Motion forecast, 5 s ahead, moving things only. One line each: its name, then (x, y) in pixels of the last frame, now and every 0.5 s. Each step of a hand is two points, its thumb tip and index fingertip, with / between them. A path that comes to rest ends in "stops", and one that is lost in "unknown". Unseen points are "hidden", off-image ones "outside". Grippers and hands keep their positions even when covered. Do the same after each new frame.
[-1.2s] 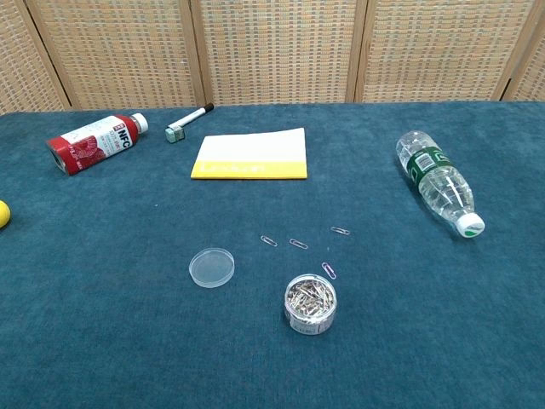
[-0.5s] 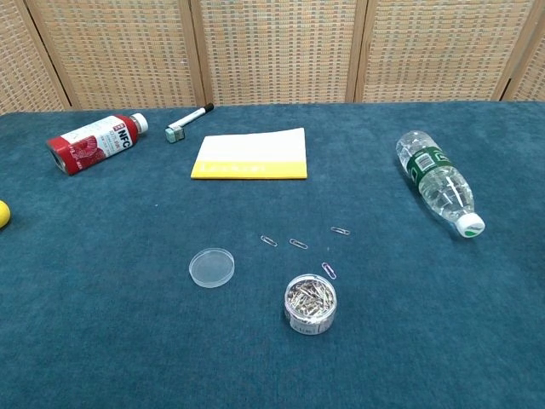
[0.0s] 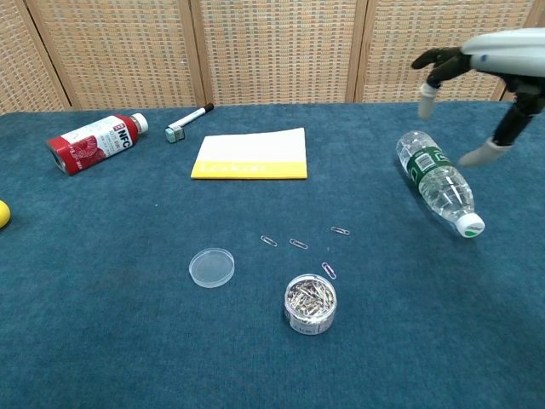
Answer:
silver paper clip: (341, 231) (341, 231) (341, 231) (341, 231) (341, 231) (341, 230) (341, 227) (341, 228) (341, 227) (316, 221) (269, 249)
right robot hand: (461, 162)/(424, 116) (362, 189)/(348, 169) (344, 217)/(337, 203) (341, 231)/(334, 217) (337, 234)/(331, 221) (340, 235)/(334, 222) (344, 228)/(341, 215) (342, 230)/(341, 225) (341, 228)/(340, 223) (319, 224)/(316, 218) (274, 251)/(268, 244)

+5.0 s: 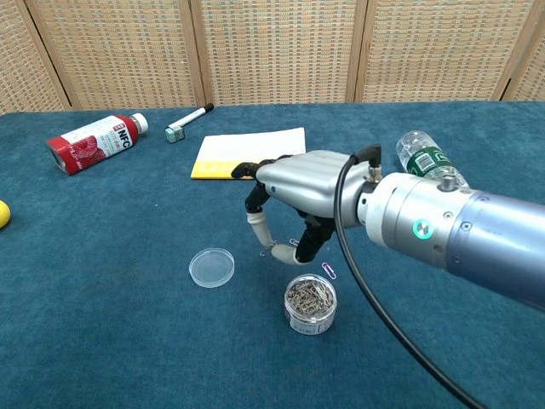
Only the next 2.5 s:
silver paper clip: (269, 249) (275, 277) (290, 291) (300, 295) stops
right robot hand: (274, 251)/(268, 244) (280, 279)/(274, 272) (296, 297)/(284, 285) (309, 285)/(291, 265) (371, 228)/(339, 170) (460, 188)/(409, 78)

